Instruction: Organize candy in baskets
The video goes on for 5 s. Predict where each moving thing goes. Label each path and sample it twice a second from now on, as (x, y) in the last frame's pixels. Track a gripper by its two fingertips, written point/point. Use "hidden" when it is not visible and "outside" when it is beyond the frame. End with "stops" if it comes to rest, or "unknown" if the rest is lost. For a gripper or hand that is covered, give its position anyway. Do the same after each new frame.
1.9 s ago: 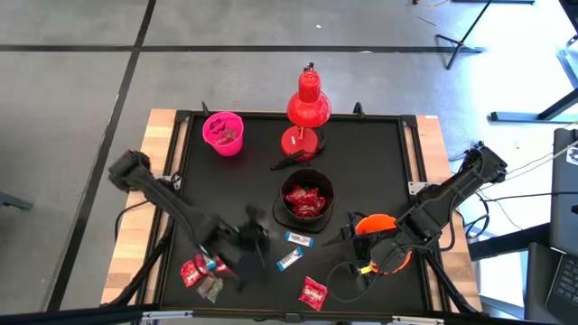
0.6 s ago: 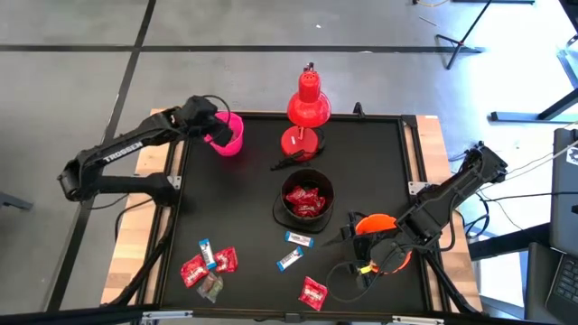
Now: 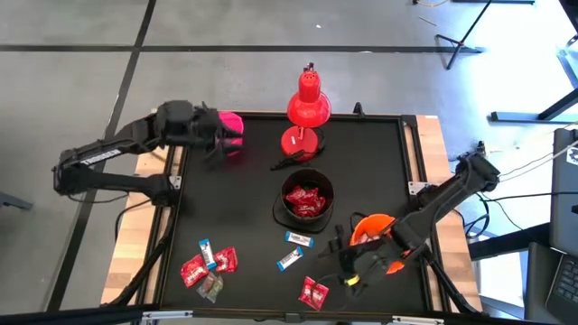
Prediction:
red candy packet: (312, 292) (312, 292) (311, 292) (311, 289) (311, 285) (309, 260) (303, 210) (300, 189) (304, 193) stops
left gripper: (246, 135)/(242, 149) (253, 185)/(248, 202) (262, 215)/(257, 231) (266, 222)/(261, 237) (268, 223)/(263, 237) (270, 222)/(266, 236) (269, 223)/(265, 238) (267, 229)/(261, 243) stops
right gripper: (315, 258)/(319, 280) (310, 283)/(316, 299) (307, 286)/(313, 299) (308, 285)/(312, 295) (309, 283)/(312, 289) (311, 258)/(312, 263) (307, 210)/(308, 215) (303, 192)/(303, 200) (299, 221)/(301, 236) (294, 239)/(297, 257) (287, 251)/(291, 266)

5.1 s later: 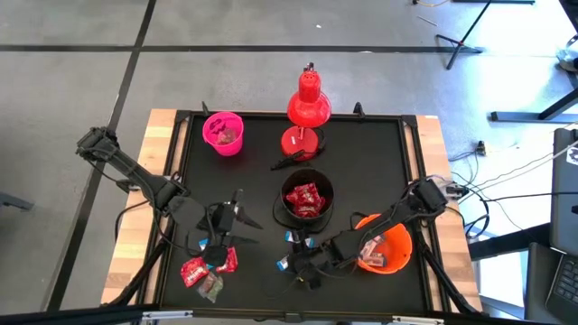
blue and white candy bar: (290, 259) (288, 259) (288, 259) (288, 274) (287, 275) (287, 275) (287, 275) (287, 274) hidden hidden hidden
right gripper: (286, 254)/(290, 268) (285, 256)/(288, 265) (284, 257)/(287, 264) (284, 273)/(287, 279) (283, 276)/(288, 286) (280, 275)/(287, 289) (279, 271)/(283, 283) (276, 270)/(280, 279) (278, 273)/(281, 279) (286, 277)/(289, 282) (312, 265)/(314, 271)

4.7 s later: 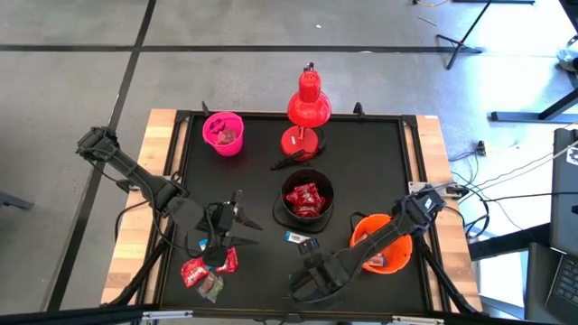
blue and white candy bar: hidden (322, 255) (351, 236) (374, 232) (374, 236) (372, 240) (372, 242) (372, 244) hidden (372, 243) (372, 243)
right gripper: (292, 279)/(294, 284) (325, 256)/(327, 263) (362, 235)/(363, 241) (382, 231)/(380, 237) (381, 230)/(379, 242) (366, 230)/(364, 246) (336, 231)/(336, 248) (305, 232)/(307, 250) (301, 233)/(304, 252) (302, 248)/(305, 266) (299, 248)/(302, 264)

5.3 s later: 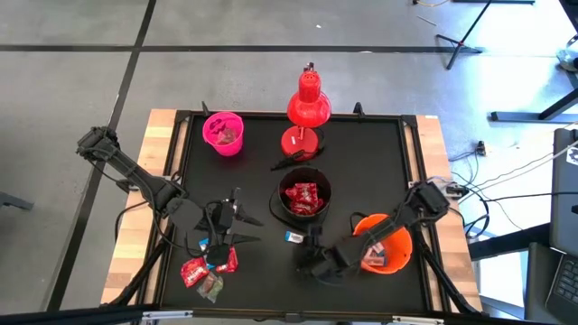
blue and white candy bar: (299, 239) (299, 238) (299, 236) (299, 236) (299, 240) (300, 253) (301, 266) (304, 267) (306, 270) (331, 259) (357, 248)
right gripper: (297, 245)/(299, 261) (295, 241)/(297, 256) (294, 238)/(295, 251) (292, 233)/(292, 243) (292, 237)/(293, 244) (296, 250)/(297, 257) (301, 263)/(303, 270) (305, 266)/(307, 272) (304, 269)/(306, 274) (333, 257)/(334, 263) (361, 246)/(362, 252)

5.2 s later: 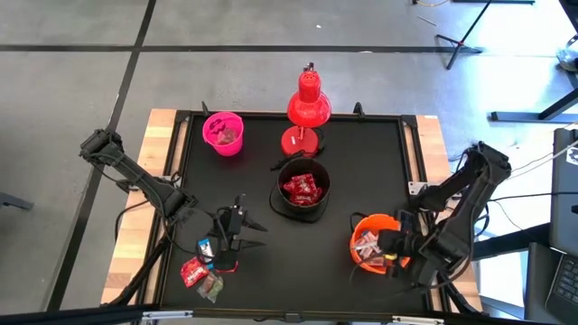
red candy packet: (225, 260) (225, 260) (225, 260) (225, 260) hidden hidden hidden (251, 250) (273, 255) (298, 230) (305, 201)
left gripper: (268, 230)/(266, 245) (258, 236)/(254, 250) (248, 241)/(242, 255) (240, 246)/(231, 260) (236, 250)/(228, 262) (233, 253)/(224, 265) (236, 254)/(228, 264) (247, 251)/(243, 257) (274, 254)/(272, 258) (299, 228)/(298, 232) (303, 197)/(301, 201)
right gripper: (372, 241)/(373, 247) (363, 243)/(364, 253) (355, 244)/(355, 258) (346, 247)/(346, 264) (340, 251)/(340, 270) (334, 256)/(334, 275) (326, 259)/(327, 278) (316, 258)/(319, 277) (312, 256)/(317, 275) (312, 252)/(318, 269) (314, 250)/(319, 267)

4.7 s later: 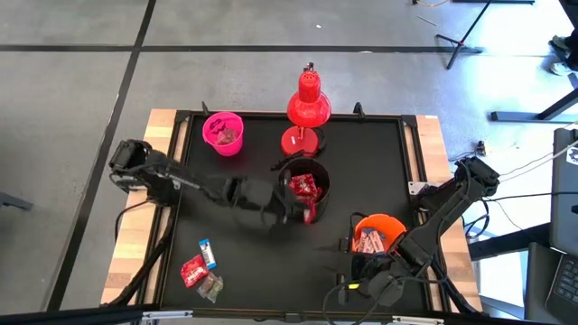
red candy packet: (305, 210) (304, 195) stops
pinkish candy in clear wrapper: (207, 285) (207, 285) (207, 285) (207, 285) hidden hidden hidden hidden (225, 237) (229, 213) (235, 171)
left gripper: (305, 209)/(304, 213) (302, 189)/(299, 193) (284, 191)/(276, 203) (225, 250)/(212, 260) (218, 275)/(205, 283) (215, 279)/(202, 287) (211, 280)/(204, 286) (210, 281)/(206, 285) (220, 249)/(218, 253) (229, 210)/(228, 213) (234, 167)/(234, 171)

